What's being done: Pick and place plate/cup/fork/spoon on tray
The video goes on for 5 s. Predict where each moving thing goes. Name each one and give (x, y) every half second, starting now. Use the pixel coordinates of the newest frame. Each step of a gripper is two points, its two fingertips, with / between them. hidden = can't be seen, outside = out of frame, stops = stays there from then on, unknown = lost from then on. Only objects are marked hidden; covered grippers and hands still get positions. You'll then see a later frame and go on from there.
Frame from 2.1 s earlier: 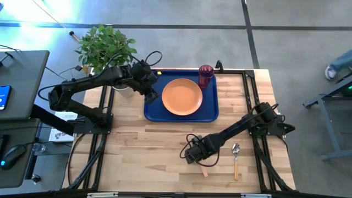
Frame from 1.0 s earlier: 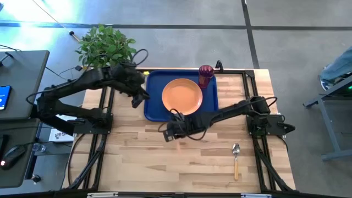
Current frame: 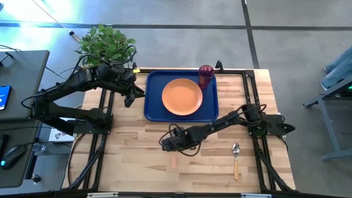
robot's left gripper: (144, 92)/(145, 95) (144, 93)/(145, 95) (144, 92)/(145, 95) (144, 92)/(145, 95) (144, 93)/(145, 95) (142, 88)/(144, 90) (146, 94)/(148, 95) (157, 111)/(161, 112) (165, 125)/(169, 126) (170, 135)/(174, 136) (172, 140)/(176, 141)
robot's right gripper: (172, 148)/(173, 148) (174, 146)/(174, 146) (175, 146)/(176, 146) (175, 146)/(177, 146) (175, 137)/(177, 137) (179, 109)/(181, 108) (195, 82)/(197, 81) (210, 75)/(212, 74) (213, 79)/(215, 78) stops

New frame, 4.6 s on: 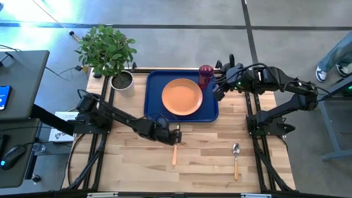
fork with peach handle: (175, 149) (175, 149) (175, 149) (175, 149) (175, 148) (174, 147) (174, 146) (173, 145) (174, 144) (169, 133) (161, 119)
robot's left gripper: (171, 137)/(175, 138) (172, 140)/(176, 141) (174, 143)/(178, 144) (173, 145)/(176, 145) (175, 147)/(178, 148) (172, 145)/(174, 146) (171, 143)/(173, 143) (173, 144)/(174, 144) (174, 145)/(175, 145) (169, 133)/(170, 134) (160, 117)/(161, 117)

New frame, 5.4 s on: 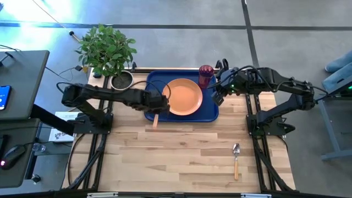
fork with peach handle: (158, 112) (156, 110) (155, 105) (154, 99) stops
robot's left gripper: (158, 109)/(159, 109) (156, 109)/(157, 109) (153, 98)/(154, 98) (153, 98)/(154, 98) (153, 100)/(154, 100) (152, 100)/(154, 100) (152, 100)/(154, 100) (153, 97)/(155, 97) (157, 94)/(159, 94) (164, 96)/(166, 97) (165, 99)/(166, 101)
robot's right gripper: (213, 87)/(215, 85) (213, 88)/(214, 86) (213, 87)/(214, 86) (213, 88)/(214, 86) (213, 88)/(214, 86) (213, 88)/(214, 86) (213, 88)/(214, 86) (212, 89)/(214, 88) (215, 106)/(217, 105) (219, 136)/(221, 136) (231, 150)/(233, 150)

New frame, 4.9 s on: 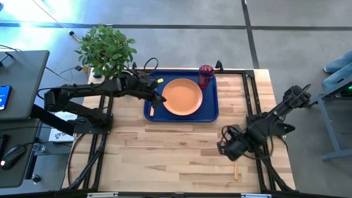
spoon with orange handle: (236, 161) (236, 161) (236, 161) (236, 161) (236, 161) (234, 160) (228, 157) (213, 145) (192, 126) (182, 135) (184, 144)
robot's left gripper: (165, 99)/(166, 100) (166, 102)/(166, 103) (166, 105)/(167, 106) (166, 105)/(167, 106) (166, 105)/(167, 106) (165, 112)/(166, 113) (162, 121)/(162, 123) (160, 123)/(161, 125) (159, 122)/(159, 124) (154, 117)/(155, 119) (154, 117)/(155, 119)
robot's right gripper: (229, 148)/(231, 148) (237, 156)/(239, 155) (235, 162)/(240, 161) (234, 161)/(239, 160) (235, 160)/(236, 160) (235, 157)/(235, 157) (226, 158)/(226, 158) (208, 145)/(208, 145) (187, 127)/(188, 127) (183, 142)/(184, 142) (185, 148)/(186, 148)

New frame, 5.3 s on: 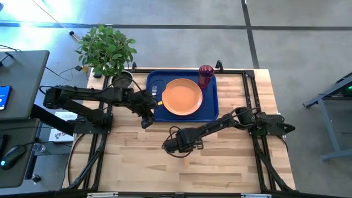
robot's left gripper: (154, 117)/(155, 119) (154, 117)/(154, 119) (154, 117)/(154, 119) (154, 117)/(154, 119) (154, 117)/(155, 119) (155, 118)/(159, 119) (174, 118)/(175, 118) (178, 113)/(180, 114) (186, 126)/(190, 127) (183, 141)/(188, 141) (193, 138)/(197, 139)
robot's right gripper: (184, 149)/(185, 149) (183, 151)/(184, 151) (181, 151)/(184, 150) (183, 144)/(187, 144) (190, 117)/(194, 116) (205, 93)/(209, 91) (219, 84)/(222, 81) (223, 85)/(227, 82) stops

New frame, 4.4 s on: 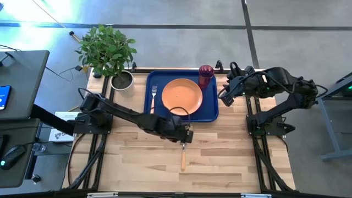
spoon with orange handle: (183, 152) (183, 152) (183, 152) (183, 152) (183, 152) (183, 152) (183, 152) (183, 152) (183, 151) (184, 149) (187, 141)
robot's left gripper: (184, 138)/(188, 139) (191, 139)/(195, 140) (190, 136)/(194, 137) (187, 140)/(191, 141) (181, 147)/(186, 148) (180, 151)/(185, 152) (180, 152)/(185, 153) (179, 151)/(181, 151) (181, 152)/(182, 152) (184, 150)/(185, 150) (184, 139)/(185, 139)

